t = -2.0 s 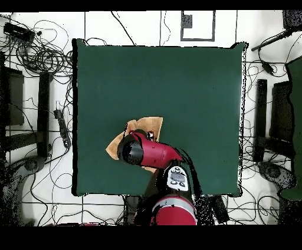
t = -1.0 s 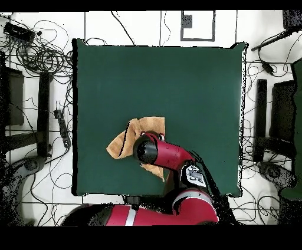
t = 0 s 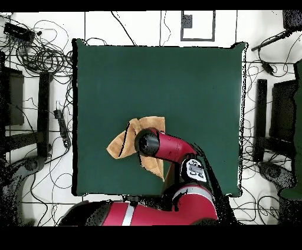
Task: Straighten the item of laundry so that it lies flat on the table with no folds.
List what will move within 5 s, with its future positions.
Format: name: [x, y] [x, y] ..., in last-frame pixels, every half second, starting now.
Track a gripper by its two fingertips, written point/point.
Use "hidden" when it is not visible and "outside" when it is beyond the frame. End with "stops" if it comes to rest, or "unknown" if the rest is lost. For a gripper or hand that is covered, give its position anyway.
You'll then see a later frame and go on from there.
tan towel: [141, 142] [141, 142] [141, 142] [141, 142] [141, 142] [141, 142] [141, 142] [141, 142] [141, 142] [141, 142] [145, 133]
gripper: [150, 133]/[159, 134] [150, 133]/[159, 134] [150, 133]/[159, 133] [150, 133]/[159, 133] [151, 133]/[159, 133] [151, 132]/[159, 133] [151, 132]/[159, 133] [151, 132]/[159, 132] [151, 131]/[159, 132] [151, 131]/[160, 132] [153, 122]/[162, 122]

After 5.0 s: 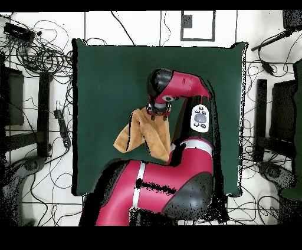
gripper: [154, 120]/[162, 121] [160, 88]/[169, 88] [162, 73]/[172, 73] [163, 71]/[172, 71] [163, 75]/[173, 75] [161, 89]/[170, 90] [157, 97]/[167, 97] [152, 103]/[162, 103] [151, 109]/[160, 109] [150, 117]/[159, 117] [148, 119]/[157, 119]

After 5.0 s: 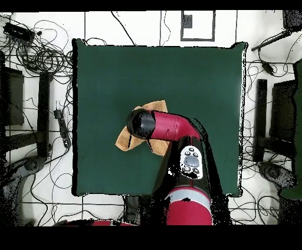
tan towel: [147, 129] [147, 129] [147, 129] [147, 129] [147, 129] [147, 131] [147, 134] [147, 136] [147, 138] stops
gripper: [148, 119]/[157, 119] [147, 121]/[156, 121] [147, 121]/[156, 121] [147, 121]/[156, 121] [146, 122]/[155, 122] [145, 128]/[154, 128] [140, 138]/[150, 138] [140, 146]/[149, 146] [136, 158]/[145, 158] [133, 169]/[142, 169] [133, 172]/[142, 172]

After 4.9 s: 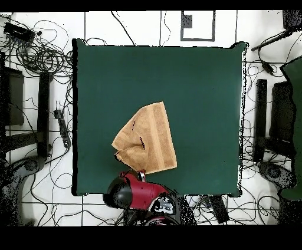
gripper: [133, 171]/[142, 171] [133, 173]/[142, 173] [133, 176]/[141, 176] [131, 182]/[140, 182] [132, 183]/[141, 183] [139, 184]/[148, 185] [142, 186]/[151, 187] [142, 186]/[152, 186] [144, 186]/[153, 186] [143, 184]/[152, 184] [143, 184]/[152, 183]

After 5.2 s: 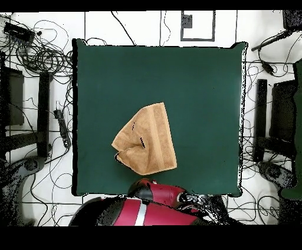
gripper: [143, 184]/[152, 183] [143, 184]/[151, 183] [144, 175]/[153, 174] [145, 173]/[154, 173] [145, 172]/[155, 172] [148, 160]/[158, 160] [151, 144]/[161, 144] [154, 130]/[164, 130] [155, 125]/[164, 125] [153, 129]/[163, 129] [152, 131]/[161, 131]

